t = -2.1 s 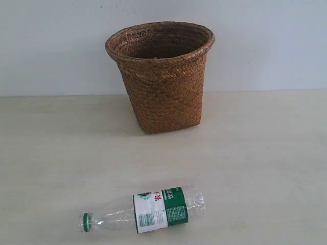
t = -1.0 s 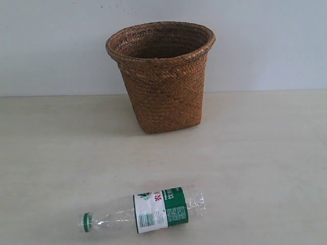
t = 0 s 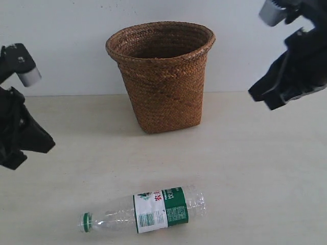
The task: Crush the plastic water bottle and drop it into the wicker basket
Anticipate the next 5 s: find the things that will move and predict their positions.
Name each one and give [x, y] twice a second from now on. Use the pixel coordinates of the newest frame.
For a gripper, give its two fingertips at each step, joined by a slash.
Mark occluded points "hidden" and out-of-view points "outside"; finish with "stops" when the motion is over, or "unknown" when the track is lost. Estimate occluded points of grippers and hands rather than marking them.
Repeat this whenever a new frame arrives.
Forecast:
clear plastic water bottle with green label: [145, 211] [145, 211] [145, 211] [145, 211] [152, 211] [152, 212] [152, 216] [152, 219] [153, 216] [155, 210] [154, 213]
robot's left gripper: [51, 146]/[52, 147] [69, 179]/[62, 210] [93, 192]/[86, 228] [104, 206]/[99, 241] [103, 212]/[100, 231] [102, 214]/[100, 232] [102, 213]/[100, 232] stops
robot's right gripper: [249, 98]/[249, 98] [197, 147]/[197, 147] [182, 168]/[182, 168] [181, 168]/[181, 168] [149, 191]/[149, 191] [138, 201]/[138, 201] [143, 211]/[143, 211] [152, 225]/[152, 225] [160, 209]/[160, 209] [168, 191]/[168, 191] [176, 216]/[177, 216]

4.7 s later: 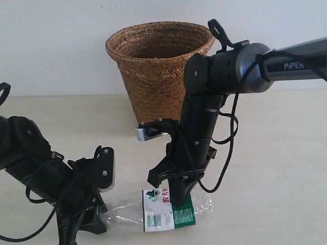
clear plastic water bottle with green label: [155, 210] [153, 215] [154, 210] [170, 181] [164, 50] hidden hidden hidden hidden hidden hidden
robot's left gripper: [104, 213]/[103, 231] [104, 213]/[102, 232] [104, 213]/[102, 232] [115, 186]/[112, 204] [122, 2]/[137, 24] [122, 38]/[123, 41] [62, 99]/[63, 100] [37, 109]/[40, 110] [7, 122]/[10, 123] outside outside
robot's right gripper: [176, 203]/[176, 203] [176, 221]/[176, 221] [168, 187]/[168, 187] [264, 113]/[264, 113] [290, 129]/[290, 129] [286, 123]/[286, 123] outside outside outside outside outside

